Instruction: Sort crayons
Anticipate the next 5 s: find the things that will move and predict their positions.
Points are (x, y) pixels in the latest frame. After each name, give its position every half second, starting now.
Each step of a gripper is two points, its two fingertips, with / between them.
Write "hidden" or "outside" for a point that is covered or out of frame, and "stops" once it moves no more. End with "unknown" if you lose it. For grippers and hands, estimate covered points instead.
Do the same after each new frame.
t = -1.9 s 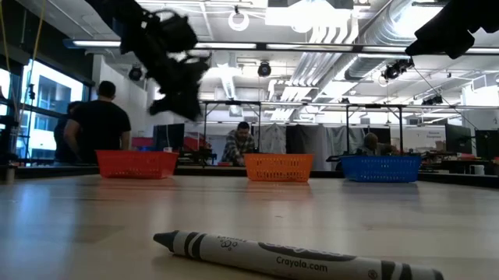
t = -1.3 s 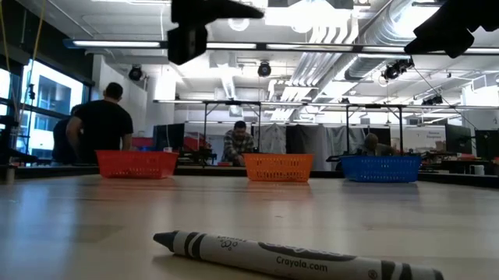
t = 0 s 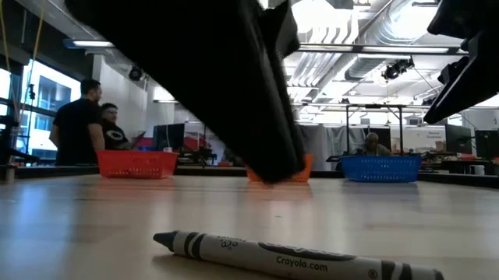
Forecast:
dark Crayola crayon: (299, 258) (288, 264) (299, 256) (320, 238) (324, 180) (274, 65) hidden (166, 40) (142, 70) (142, 104) (151, 114)
robot's left gripper: (285, 167)/(272, 173) (252, 249)/(228, 277) (268, 260)/outside outside (357, 173)/(357, 173) (272, 66)/(272, 66) outside (196, 14)/(196, 14) (132, 73)/(132, 73) (155, 110)/(155, 110) (154, 112)/(154, 112)
robot's right gripper: (438, 114)/(427, 121) (436, 111)/(426, 119) (436, 111)/(426, 119) (436, 111)/(426, 119) (436, 111)/(426, 119) (436, 111)/(426, 119) (442, 109)/(430, 119) (461, 109)/(443, 119) (456, 108)/(440, 117) (451, 106)/(437, 116) (451, 105)/(436, 115)

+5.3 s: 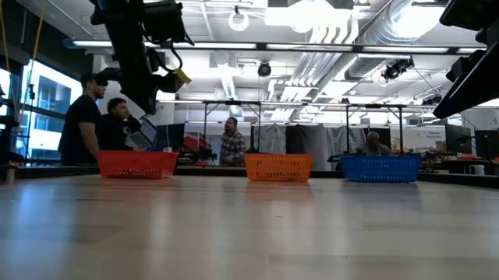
dark Crayola crayon: (149, 114) (138, 131) hidden hidden hidden hidden hidden hidden hidden hidden hidden
robot's left gripper: (153, 112)/(154, 112) (142, 127)/(146, 127) (151, 136)/(154, 137) outside outside (139, 33)/(140, 27) outside outside outside outside outside
robot's right gripper: (451, 105)/(436, 115) (445, 103)/(432, 113) (445, 103)/(432, 113) (445, 103)/(432, 113) (441, 101)/(429, 111) stops

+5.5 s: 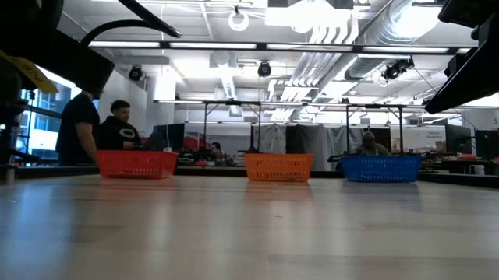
robot's right gripper: (440, 101)/(428, 110) (438, 100)/(427, 110) (438, 100)/(427, 110) (438, 100)/(426, 109) (438, 100)/(426, 109) (438, 100)/(426, 109) (438, 100)/(426, 109) (431, 89)/(420, 101) outside outside outside

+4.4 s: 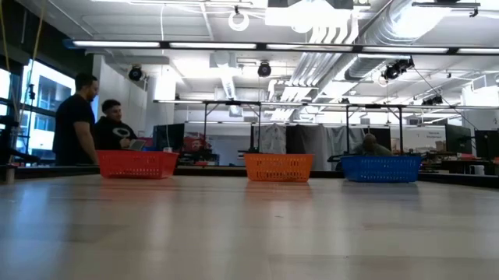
red-orange crayon: hidden hidden hidden hidden hidden hidden hidden (431, 34) (406, 84) (397, 103) (394, 112)
robot's right gripper: outside outside outside outside outside outside outside outside (390, 83)/(390, 83) (365, 112)/(365, 113) (370, 140)/(370, 140)

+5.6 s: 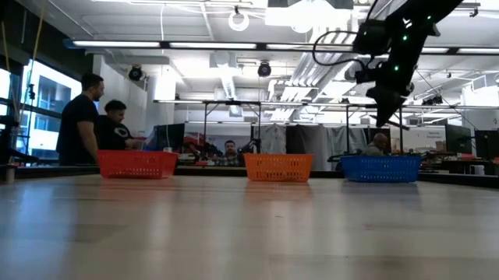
robot's left gripper: outside outside (387, 14)/(406, 5) (387, 14)/(405, 5) (387, 14)/(405, 5) (382, 20)/(400, 12) (358, 46)/(372, 42) (344, 47)/(359, 40) outside (415, 3)/outside outside
robot's right gripper: (379, 124)/(379, 124) (377, 149)/(378, 149) (376, 158)/(376, 158) (376, 160)/(377, 159) (375, 161)/(377, 158) (381, 148)/(385, 146) (362, 101)/(363, 109) (450, 61)/(436, 74) outside outside outside

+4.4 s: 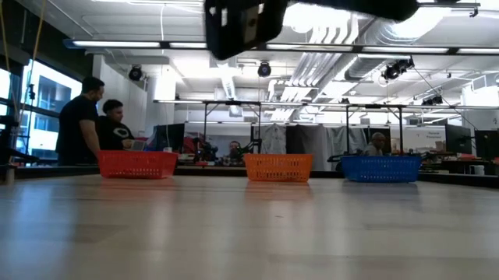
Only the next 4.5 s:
robot's left gripper: outside outside outside (461, 126)/outside (490, 128)/outside (294, 99)/(312, 82) (152, 62)/(153, 61) (153, 52)/(153, 51) (170, 4)/outside outside

